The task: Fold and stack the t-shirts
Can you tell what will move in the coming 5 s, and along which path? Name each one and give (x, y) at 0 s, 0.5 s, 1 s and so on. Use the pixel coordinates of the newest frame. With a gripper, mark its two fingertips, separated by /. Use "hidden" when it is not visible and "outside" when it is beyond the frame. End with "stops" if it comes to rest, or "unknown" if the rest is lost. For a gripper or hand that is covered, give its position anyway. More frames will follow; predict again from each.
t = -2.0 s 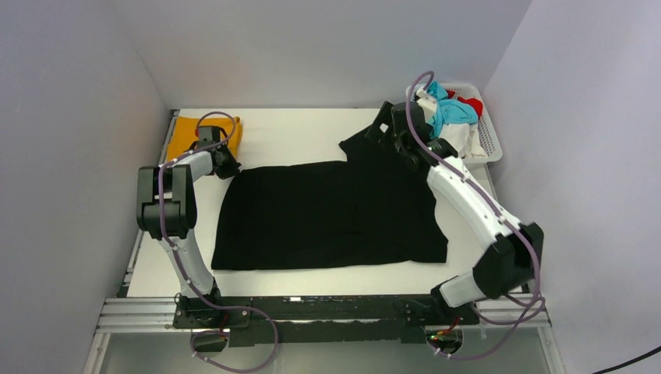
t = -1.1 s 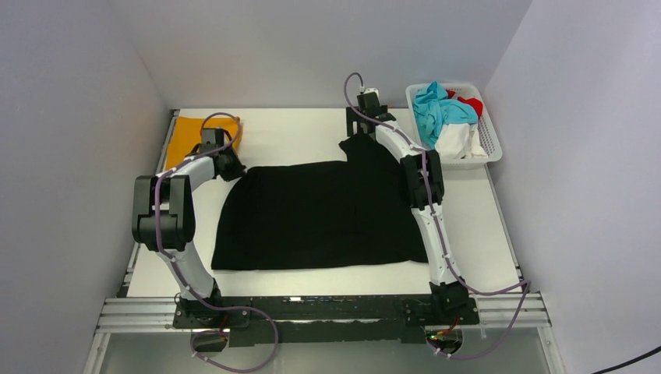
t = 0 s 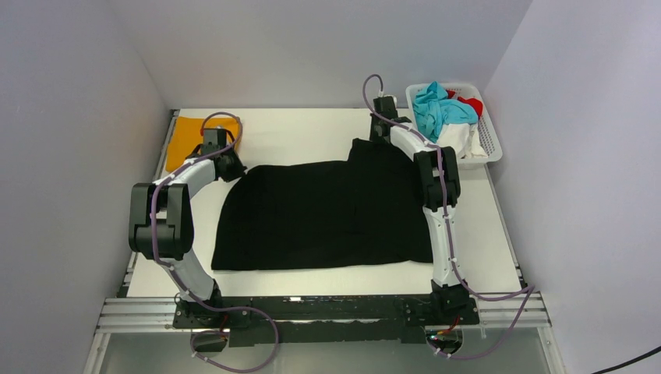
black t-shirt: (334, 210) (334, 211) (334, 209) (333, 209) (329, 219) (329, 226) stops
robot's left gripper: (244, 173)/(244, 173) (243, 172)/(243, 172) (238, 163)/(238, 163) (239, 170)/(239, 170) (239, 185)/(239, 185) (236, 199)/(236, 199) (232, 198)/(232, 198) (210, 215)/(234, 200) (241, 192)/(264, 180) (246, 207)/(269, 195) (243, 206)/(266, 194)
robot's right gripper: (374, 140)/(375, 140) (373, 147)/(373, 147) (380, 129)/(381, 129) (381, 139)/(382, 139) (387, 169)/(388, 169) (397, 194)/(398, 194) (397, 208)/(397, 208) (381, 235)/(408, 239) (372, 206)/(400, 211) (362, 220)/(387, 223) (361, 253)/(385, 251)

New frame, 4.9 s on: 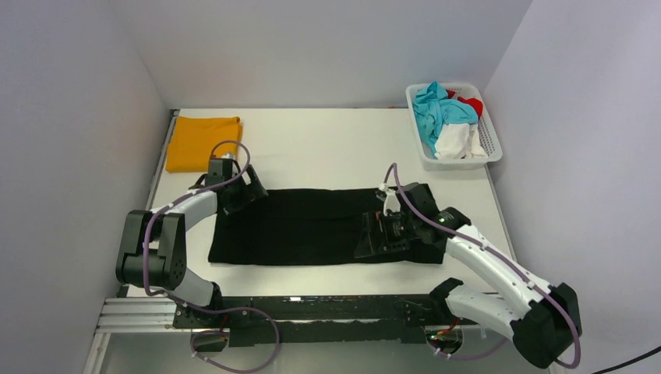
black t-shirt: (327, 225) (325, 222) (316, 203) (322, 191) (332, 188) (331, 188) (330, 188) (330, 188) (330, 188) (330, 188) (331, 197)
robot's left gripper: (243, 206)/(266, 194) (243, 206)/(265, 194) (243, 206)/(266, 193) (285, 227)/(306, 215) (312, 248)/(336, 240) (294, 256)/(320, 253) (286, 267)/(302, 264) (295, 270)/(295, 270) (295, 271)/(295, 271) stops
robot's right gripper: (356, 254)/(379, 251) (370, 224)/(396, 234) (352, 172)/(374, 186) (330, 126)/(347, 139) (323, 116)/(337, 130) (340, 115)/(361, 125) (353, 212)/(378, 218) (357, 251)/(382, 257) (361, 267)/(371, 271) (364, 272)/(365, 272) (362, 281)/(362, 281)

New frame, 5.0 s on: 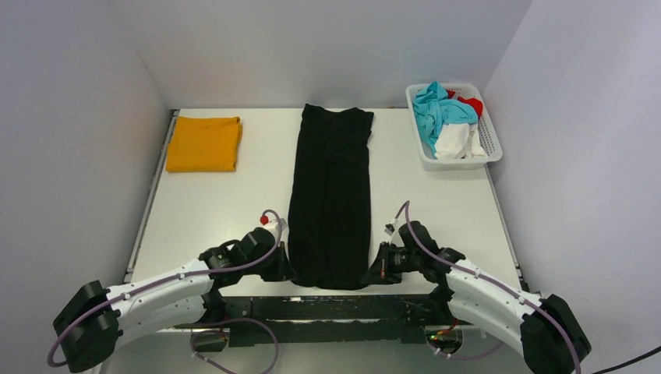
black t-shirt: (332, 197) (332, 180) (332, 167) (332, 162) (332, 161) (332, 161) (332, 161) (332, 161) (332, 163) (333, 178) (328, 204)
robot's left gripper: (296, 275)/(296, 275) (298, 230)/(298, 230) (295, 175)/(295, 175) (299, 156)/(299, 156) (292, 157)/(309, 153) (281, 180)/(303, 174) (284, 203)/(299, 198) (294, 205)/(294, 205) (294, 205)/(294, 205) (294, 220)/(294, 220) (288, 262)/(288, 262)
robot's right gripper: (362, 281)/(362, 281) (357, 233)/(358, 233) (361, 183)/(361, 184) (363, 165)/(363, 166) (360, 158)/(370, 164) (348, 175)/(369, 181) (354, 192)/(377, 198) (357, 198)/(377, 206) (364, 212)/(369, 214) (366, 228)/(367, 228) (368, 256)/(368, 256)

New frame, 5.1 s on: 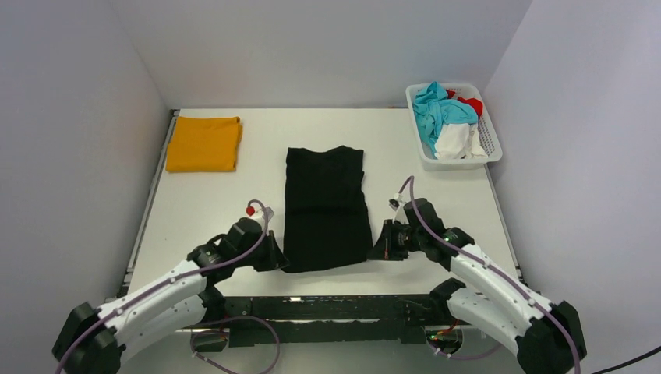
black t-shirt: (326, 210) (325, 187) (324, 173) (324, 168) (324, 164) (324, 164) (323, 168) (322, 207) (322, 207) (324, 206) (330, 197)
robot's left gripper: (288, 262)/(288, 262) (287, 207)/(287, 207) (285, 146)/(285, 146) (288, 137)/(288, 137) (278, 135)/(300, 128) (303, 126)/(322, 120) (299, 146)/(317, 138) (286, 177)/(307, 170) (268, 188)/(293, 182) (284, 209)/(306, 206) (304, 194)/(305, 194)
robot's right gripper: (368, 256)/(369, 256) (363, 202)/(364, 202) (370, 152)/(370, 152) (367, 143)/(367, 144) (356, 130)/(377, 139) (339, 132)/(357, 141) (338, 141)/(353, 151) (333, 170)/(351, 179) (366, 166)/(389, 174) (384, 186)/(411, 193) (389, 189)/(416, 197)

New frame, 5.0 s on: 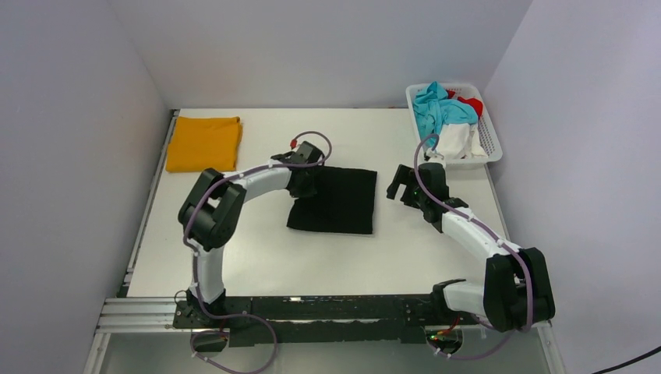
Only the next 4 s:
black t-shirt: (334, 199) (293, 173) (243, 142) (228, 135) (220, 127) (211, 139) (205, 139) stops
robot's left gripper: (305, 196)/(306, 196) (266, 157)/(267, 157) (224, 117)/(225, 118) (216, 106)/(216, 106) (206, 101)/(207, 101) (189, 125)/(189, 125) (164, 119)/(193, 117) (230, 130)/(259, 126) (249, 197)/(277, 196)

